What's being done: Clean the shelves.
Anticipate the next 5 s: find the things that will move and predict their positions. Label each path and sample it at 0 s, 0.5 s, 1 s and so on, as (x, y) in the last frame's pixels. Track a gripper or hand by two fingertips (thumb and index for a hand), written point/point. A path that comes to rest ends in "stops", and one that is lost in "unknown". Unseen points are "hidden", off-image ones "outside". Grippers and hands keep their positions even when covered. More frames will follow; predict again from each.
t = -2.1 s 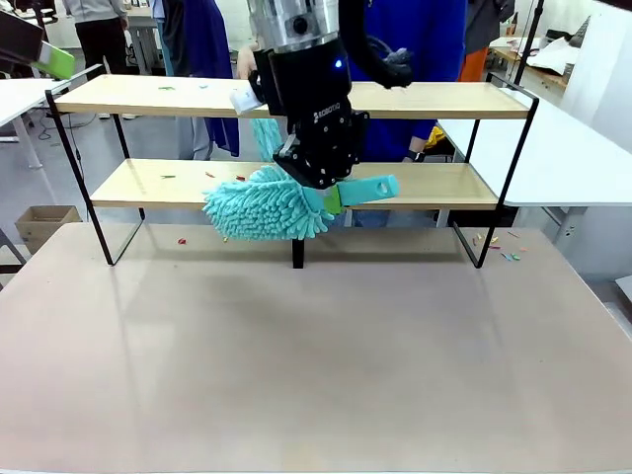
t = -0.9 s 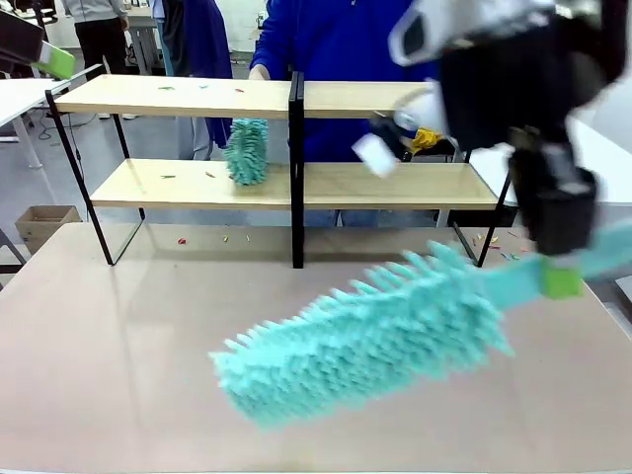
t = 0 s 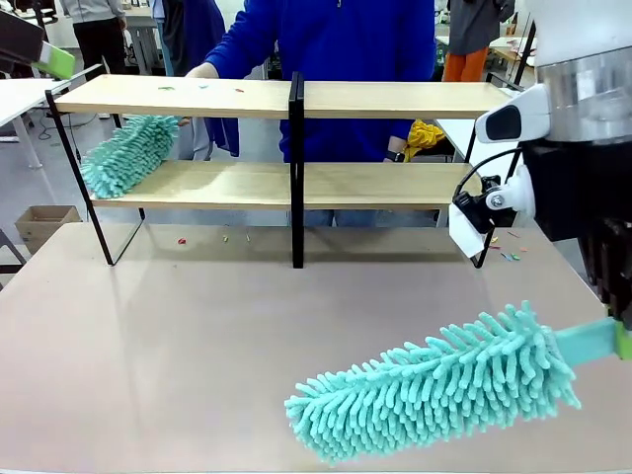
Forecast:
turquoise microfiber duster: (474, 375) (452, 360) (354, 212) (322, 230) (273, 268) (267, 268) (246, 260) (250, 260) (255, 260) (262, 260) (249, 260)
turquoise microfiber duster: (140, 147) (117, 144) (207, 129) (281, 161) hidden (281, 218) hidden hidden hidden (378, 17) (312, 2)
hand on the left: (194, 93)/(185, 117) (192, 107)/(178, 122) (245, 120)/(238, 132) (283, 146)/(275, 152) outside (278, 182)/(274, 190) outside outside (284, 95)/(278, 103) (320, 36)/(318, 48) (312, 5)/(301, 9)
hand on the right: (382, 184)/(388, 195) (384, 184)/(390, 195) (390, 184)/(396, 195) outside (395, 192)/(400, 204) (385, 213)/(388, 221) (386, 219)/(392, 226) outside outside outside outside
robot's right gripper: (627, 344)/outside (592, 331)/(596, 339) (448, 228)/(444, 232) (376, 247)/(371, 250) (310, 290)/(304, 292) (294, 286)/(287, 287) (257, 294)/(251, 293) (255, 298)/(249, 297) (265, 291)/(258, 290) (278, 293)/(272, 292) (255, 292)/(249, 292)

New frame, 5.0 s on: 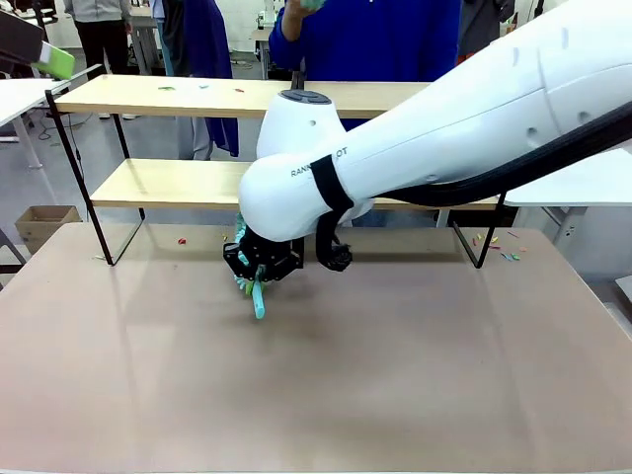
turquoise microfiber duster: (249, 260) (225, 257) (200, 256) (182, 271) (195, 271) (216, 267) (245, 277) (300, 330) (316, 329) (399, 238) (602, 74)
turquoise microfiber duster: (312, 2) (260, 38) (205, 43) (112, 62) (149, 113) (218, 171) (273, 217) hidden (269, 210) hidden (309, 212)
crumpled red paper scrap: (182, 241) (182, 241) (175, 241) (129, 259) (117, 265) (113, 269) stops
green paper scrap: (167, 88) (167, 88) (167, 88) hidden hidden hidden (44, 340) stops
blue paper scrap: (203, 87) (203, 87) (192, 89) hidden hidden hidden (124, 342) stops
red paper scrap: (239, 90) (239, 90) hidden (58, 133) hidden hidden hidden hidden hidden hidden hidden
hand on the left: (312, 5)/(301, 9) outside (221, 6)/(209, 6) (137, 14)/(119, 8) (168, 77)/(152, 74) (227, 154)/(217, 158) (273, 216)/(267, 224) (266, 212)/(261, 219) (264, 180)/(258, 189) (280, 164)/(275, 173) (296, 179)/(290, 188)
hand on the right: outside outside outside outside outside outside (379, 214)/(379, 224) outside (379, 186)/(385, 196) (386, 182)/(392, 193) (398, 182)/(404, 193)
robot's right gripper: (255, 292)/(249, 292) (233, 287)/(227, 287) (213, 286)/(206, 286) (213, 299)/(207, 300) (263, 315)/(260, 319) (294, 308)/(292, 311) (334, 310)/(332, 313) (395, 352)/(392, 355) (403, 356)/(401, 359) (522, 305)/(524, 306) outside

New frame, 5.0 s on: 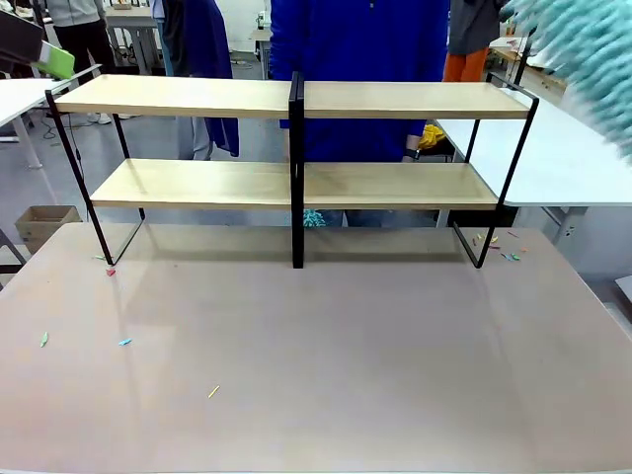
turquoise microfiber duster: (602, 74) hidden hidden hidden hidden (622, 28) (514, 183) (437, 289) (420, 315) (428, 318) (429, 340)
robot's left gripper: (73, 74)/(19, 65) (73, 73)/(19, 65) (73, 74)/(19, 65) (73, 74)/(19, 65) (73, 74)/(19, 65) (94, 108)/(48, 101) (86, 195)/(98, 216) (120, 255)/(126, 283) (84, 221)/(101, 252) (90, 225)/(106, 255) (90, 224)/(106, 254)
robot's right gripper: outside outside outside outside outside outside (552, 318)/(556, 322) (555, 318)/(559, 322) (506, 338)/(510, 340) (519, 323)/(523, 324) (517, 322)/(529, 326)

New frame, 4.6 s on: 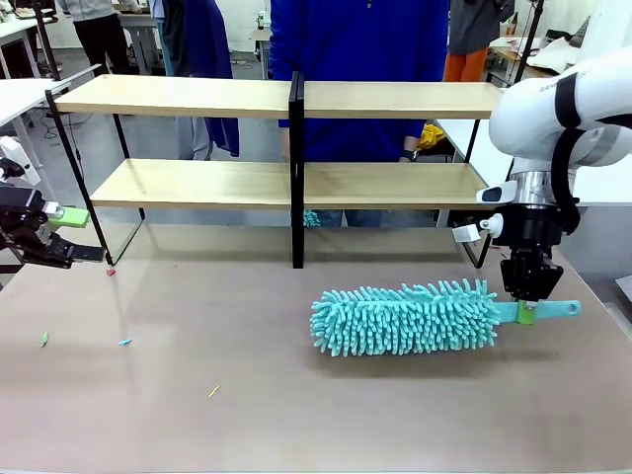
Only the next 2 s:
turquoise microfiber duster: (431, 317) (428, 346) (428, 352) stops
robot's right gripper: (515, 321)/(527, 325) (520, 314)/(538, 321) (573, 289)/(601, 288) (562, 307)/(600, 270) (562, 305)/(602, 268)

